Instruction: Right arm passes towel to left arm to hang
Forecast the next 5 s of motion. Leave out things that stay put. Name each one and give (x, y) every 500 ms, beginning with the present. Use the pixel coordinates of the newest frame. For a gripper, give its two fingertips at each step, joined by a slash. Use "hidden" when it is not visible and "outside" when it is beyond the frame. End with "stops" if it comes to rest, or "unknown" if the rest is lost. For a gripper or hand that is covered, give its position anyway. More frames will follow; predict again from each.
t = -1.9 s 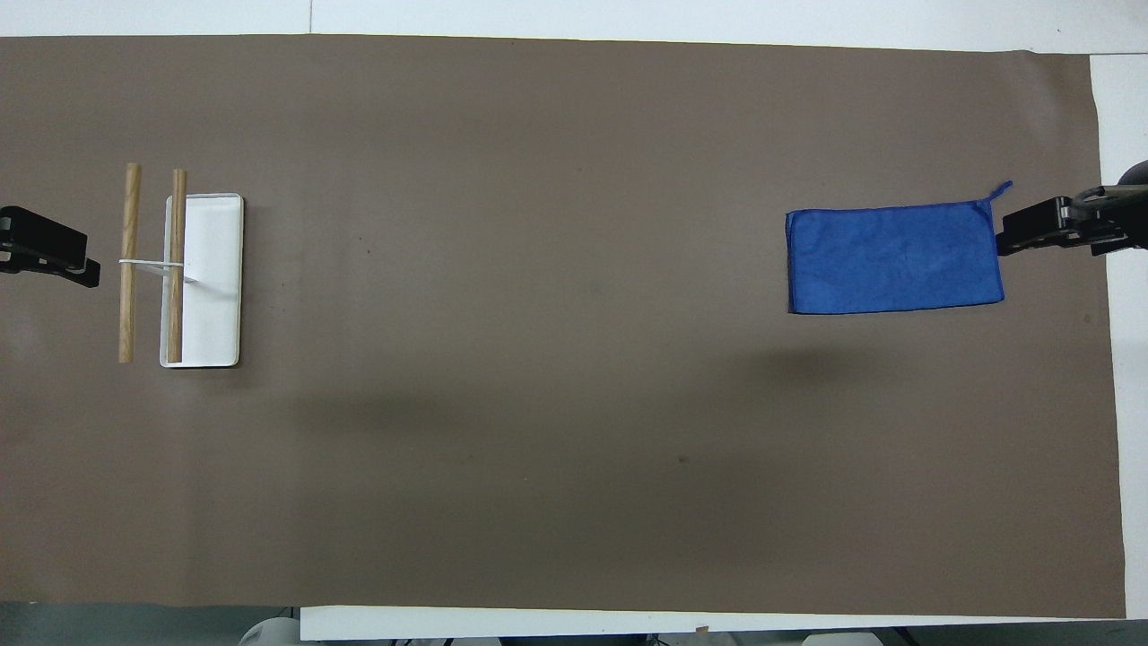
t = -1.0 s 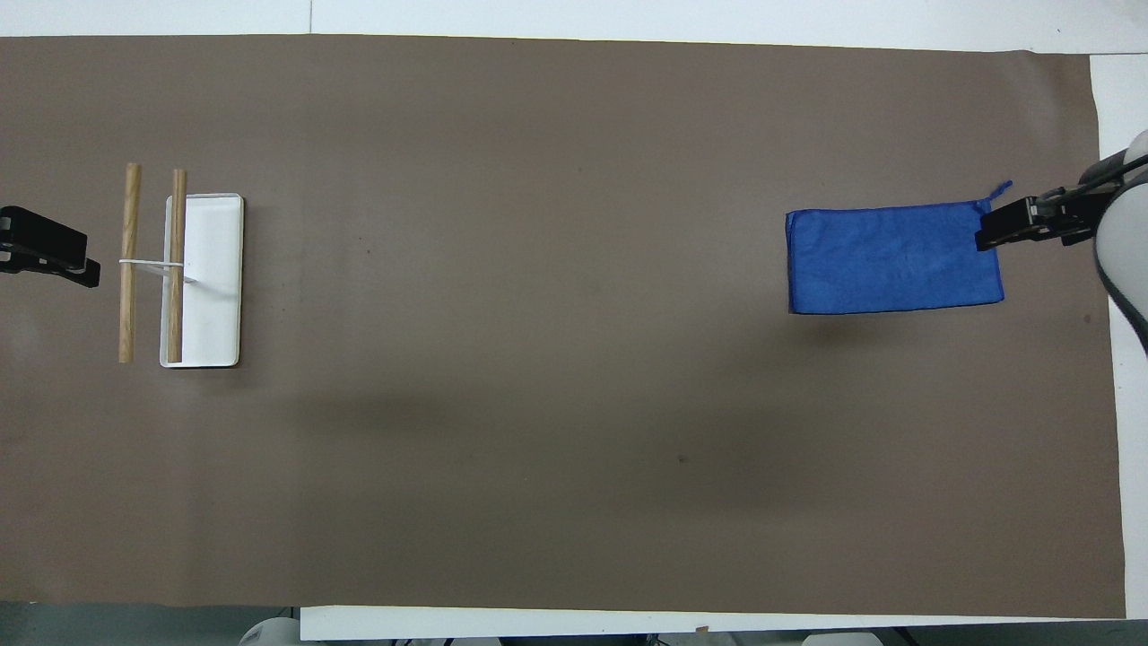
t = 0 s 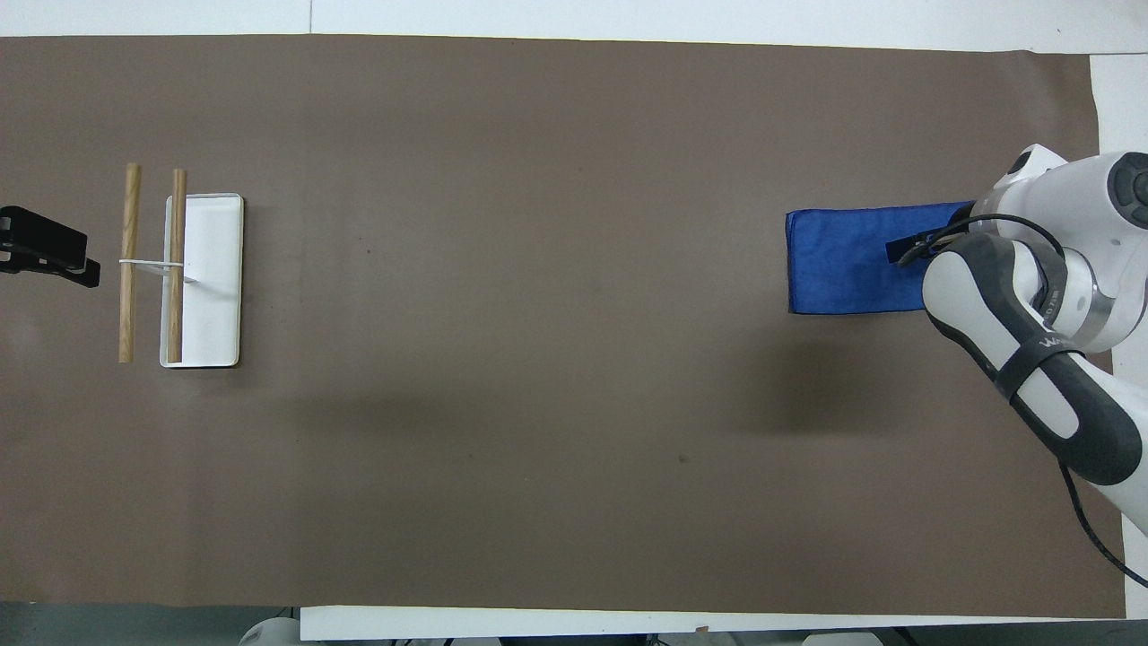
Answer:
blue towel: (893, 258) (893, 259) (881, 262) (821, 273) (655, 280) (524, 273) (443, 262) (430, 262) (429, 262) (429, 262) (445, 277)
robot's left gripper: (96, 275)/outside (96, 275)/outside (96, 275)/outside (95, 275)/outside (150, 222)/(69, 277) (296, 204)/(289, 290) (346, 230)/(364, 311) (378, 227)/(399, 303) (395, 239)/(404, 267) (400, 243)/(401, 245) (397, 233)/(398, 234)
robot's right gripper: (949, 240)/(890, 252) (935, 250)/(890, 260) (916, 252)/(910, 253) (853, 259)/(849, 259) (664, 264)/(661, 262) (548, 245)/(546, 241) (477, 235)/(475, 231) (466, 235)/(464, 230) (465, 234)/(464, 230) (465, 234)/(464, 230) (480, 255)/(466, 210)

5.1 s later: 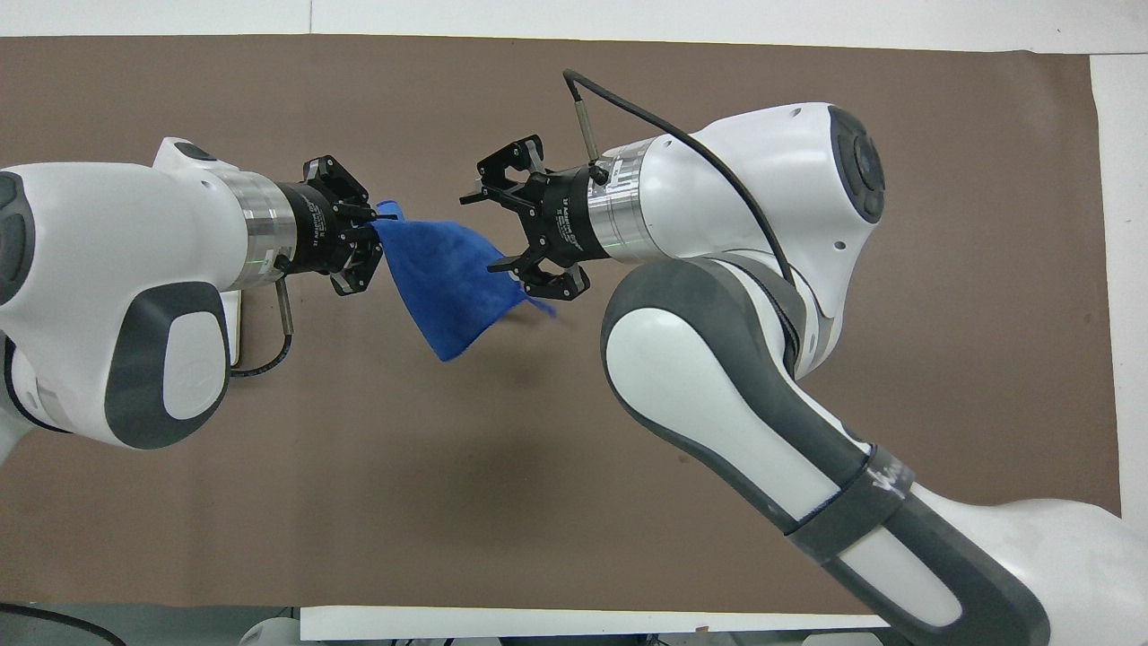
blue towel: (448, 280) (387, 235) (302, 230) (198, 210) (152, 195) (146, 202) (152, 215) (159, 223) (174, 231) stops
robot's left gripper: (392, 224)/(393, 225) (343, 202)/(343, 203) (230, 184)/(231, 186) (123, 170)/(123, 171) (65, 146)/(65, 147) (43, 158)/(43, 160) (70, 225)/(69, 228) (81, 253)/(79, 259) (51, 224)/(31, 271) (8, 181)/outside (87, 262)/outside
robot's right gripper: (492, 260)/(470, 204) (687, 280)/(617, 253) (970, 234)/(884, 224) (1093, 241)/(1002, 231) (1083, 244)/(994, 233) stops

